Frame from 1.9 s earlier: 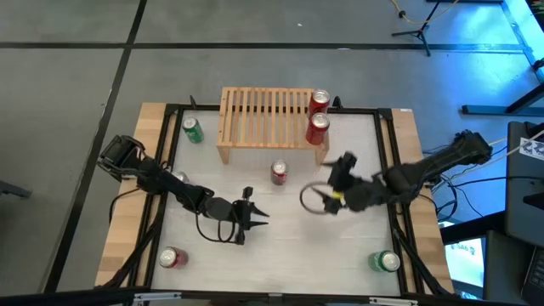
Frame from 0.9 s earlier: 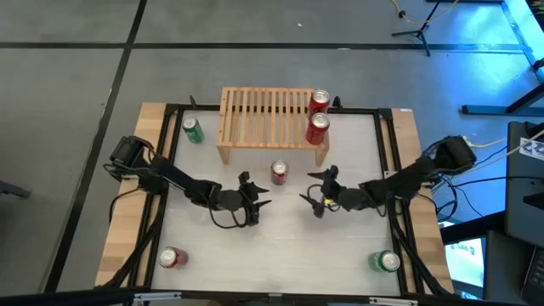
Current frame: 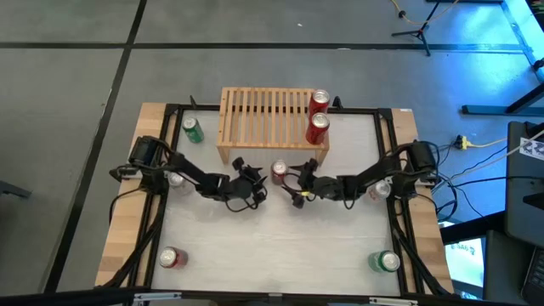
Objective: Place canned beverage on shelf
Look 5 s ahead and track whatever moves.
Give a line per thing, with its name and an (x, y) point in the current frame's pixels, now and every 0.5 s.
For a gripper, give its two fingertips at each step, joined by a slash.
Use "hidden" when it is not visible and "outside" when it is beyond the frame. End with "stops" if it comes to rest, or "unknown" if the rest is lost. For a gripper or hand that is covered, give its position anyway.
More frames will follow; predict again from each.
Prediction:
red soda can: (279, 173) (280, 175) (275, 190) (274, 193) (273, 194) (271, 193) (269, 196) (269, 196) (265, 199) stops
robot's left gripper: (263, 168)/(268, 175) (269, 176)/(272, 183) (263, 184)/(267, 191) (262, 202)/(264, 210) (263, 195)/(265, 203) (258, 187)/(261, 195) (257, 199)/(259, 208) (259, 200)/(262, 208) (256, 197)/(258, 205) (259, 198)/(260, 207) (263, 193)/(265, 215)
robot's right gripper: (282, 186)/(289, 168) (277, 190)/(283, 171) (279, 207)/(284, 188) (280, 207)/(286, 188) (273, 205)/(280, 185) (273, 209)/(279, 189) (276, 212)/(280, 192) (273, 213)/(277, 193) (274, 220)/(275, 200) stops

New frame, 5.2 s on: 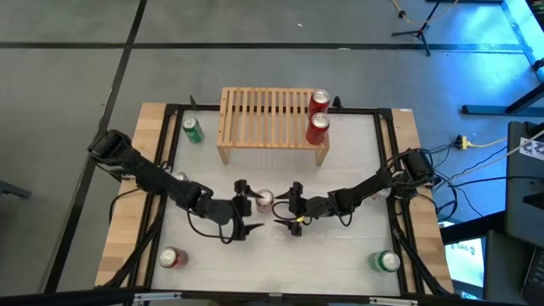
red soda can: (264, 201) (264, 201) (264, 202) (266, 202) (267, 202) (268, 179) (271, 157) (278, 140) (285, 124) (291, 111) (291, 112)
robot's left gripper: (265, 199)/(264, 224) (269, 201)/(268, 227) (265, 186)/(268, 208) (265, 189)/(268, 210) (268, 192)/(269, 208) (269, 183)/(268, 199) (273, 135)/(273, 153) (283, 107)/(283, 123) (290, 98)/(289, 113) stops
robot's right gripper: (274, 220)/(276, 199) (273, 220)/(275, 199) (274, 222)/(276, 201) (274, 222)/(276, 201) (276, 225)/(276, 204) (292, 234)/(290, 210) (299, 225)/(297, 200) (298, 220)/(296, 196) stops

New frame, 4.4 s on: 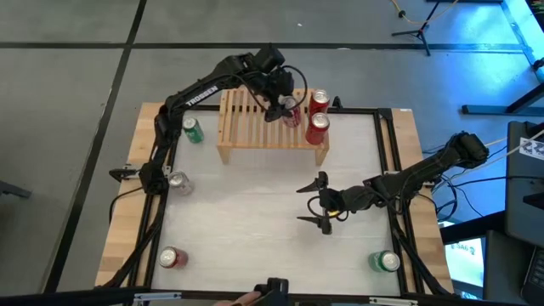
robot's left gripper: (294, 99)/(293, 113) (294, 99)/(293, 114) (294, 99)/(293, 116) (293, 98)/(293, 115) (294, 98)/(294, 115) (296, 102)/(295, 119) (295, 97)/(295, 119) (294, 93)/(295, 115) (284, 86)/(287, 112) (258, 133)/(261, 158) (229, 193)/(235, 218)
robot's right gripper: (297, 217)/(297, 193) (297, 217)/(297, 193) (297, 217)/(297, 192) (297, 217)/(297, 192) (297, 217)/(297, 192) (297, 217)/(297, 192) (297, 217)/(297, 192) (297, 217)/(297, 192) (297, 217)/(297, 192) (297, 221)/(295, 196) (301, 236)/(296, 211)

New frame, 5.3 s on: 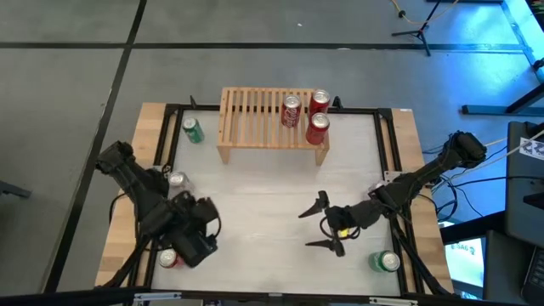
red soda can: (173, 258) (173, 258) (173, 258) (174, 258) (175, 258) (175, 258) (191, 250) (216, 237) (242, 224) (253, 221) (256, 220)
robot's left gripper: (203, 212)/(215, 235) (201, 247)/(212, 269) (173, 250)/(192, 266) (159, 255)/(179, 268) (160, 249)/(179, 262) (160, 252)/(177, 267) (177, 247)/(185, 262) (209, 230)/(212, 247) (241, 210)/(239, 228) (252, 206)/(248, 222) (255, 209)/(250, 226)
robot's right gripper: (304, 243)/(298, 218) (302, 242)/(298, 216) (302, 243)/(296, 217) (302, 243)/(296, 217) (302, 243)/(296, 216) (302, 243)/(296, 216) (302, 243)/(296, 216) (299, 246)/(294, 220) (292, 249)/(289, 225) (284, 241)/(283, 218) (273, 227)/(275, 205)

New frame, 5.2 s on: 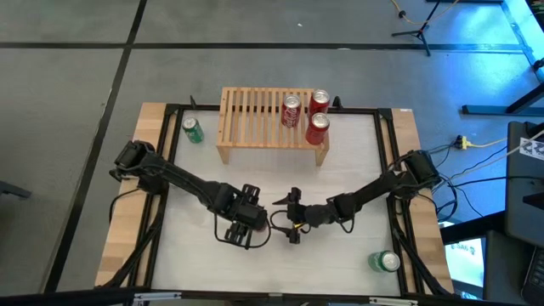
robot's left gripper: (256, 210)/(250, 226) (257, 208)/(251, 227) (250, 205)/(245, 228) (235, 225)/(237, 249) (251, 241)/(251, 264) (255, 229)/(258, 252) (255, 229)/(257, 252) (249, 228)/(253, 251) (241, 219)/(248, 239) (250, 237)/(251, 260) (243, 224)/(248, 245)
robot's right gripper: (271, 227)/(273, 205) (270, 230)/(271, 208) (270, 230)/(271, 208) (269, 226)/(272, 204) (267, 214)/(271, 193) (265, 213)/(271, 192) (262, 203)/(271, 184) (261, 212)/(268, 192) (260, 221)/(264, 200) (258, 207)/(267, 188) (257, 214)/(263, 194)

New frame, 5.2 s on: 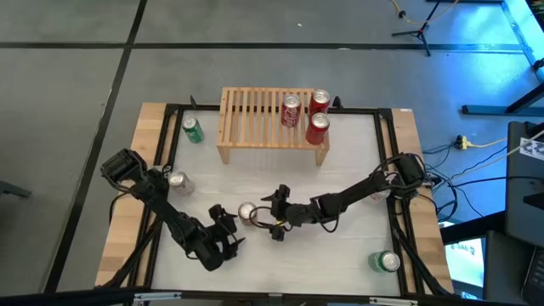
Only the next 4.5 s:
robot's left gripper: (238, 218)/(245, 238) (241, 236)/(243, 258) (249, 227)/(254, 248) (246, 223)/(251, 244) (237, 220)/(242, 241) (246, 238)/(246, 261) (247, 226)/(251, 248) (239, 230)/(241, 252) (235, 229)/(236, 253) (245, 205)/(250, 227)
robot's right gripper: (257, 221)/(261, 200) (262, 207)/(269, 188) (256, 199)/(265, 180) (255, 206)/(262, 187) (256, 220)/(260, 199) (256, 201)/(265, 182) (254, 209)/(260, 189) (254, 218)/(257, 197) (260, 226)/(262, 203) (283, 236)/(285, 212)

